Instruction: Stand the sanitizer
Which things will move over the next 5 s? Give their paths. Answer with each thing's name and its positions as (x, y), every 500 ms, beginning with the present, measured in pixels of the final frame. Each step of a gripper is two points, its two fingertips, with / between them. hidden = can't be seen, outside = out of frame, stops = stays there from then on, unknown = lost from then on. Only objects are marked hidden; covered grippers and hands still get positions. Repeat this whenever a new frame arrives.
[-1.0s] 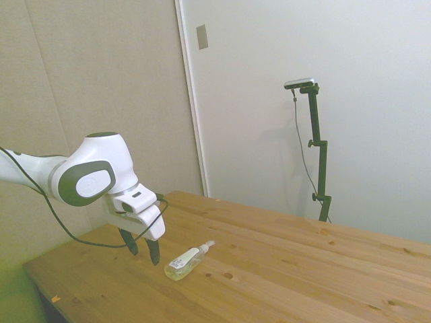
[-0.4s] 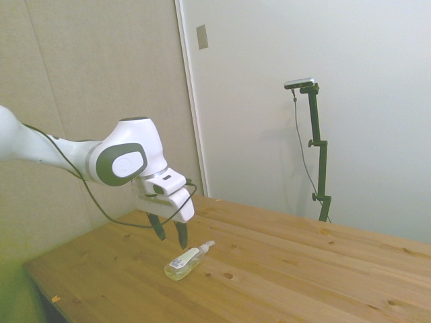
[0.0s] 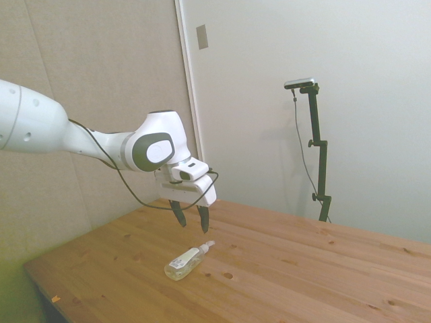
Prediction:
clear sanitizer pump bottle: (187, 262) (187, 262) (187, 262) (187, 262) (187, 262) (189, 260) (196, 256) (222, 241) (234, 232) (246, 223) (249, 221)
gripper: (204, 229)/(185, 224) (210, 230)/(192, 226) (217, 243)/(199, 237) (218, 245)/(201, 239) (215, 247)/(205, 242) (212, 246)/(208, 244) (221, 236)/(221, 236) (242, 218)/(242, 218) (253, 199)/(253, 199) (252, 196)/(252, 196) (252, 193)/(252, 193)

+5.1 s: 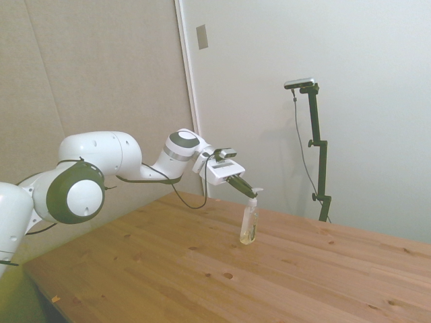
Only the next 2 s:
gripper: (252, 193)/(252, 193) (253, 193)/(254, 193) (251, 193)/(255, 190) (250, 194)/(255, 189) (240, 194)/(240, 188)

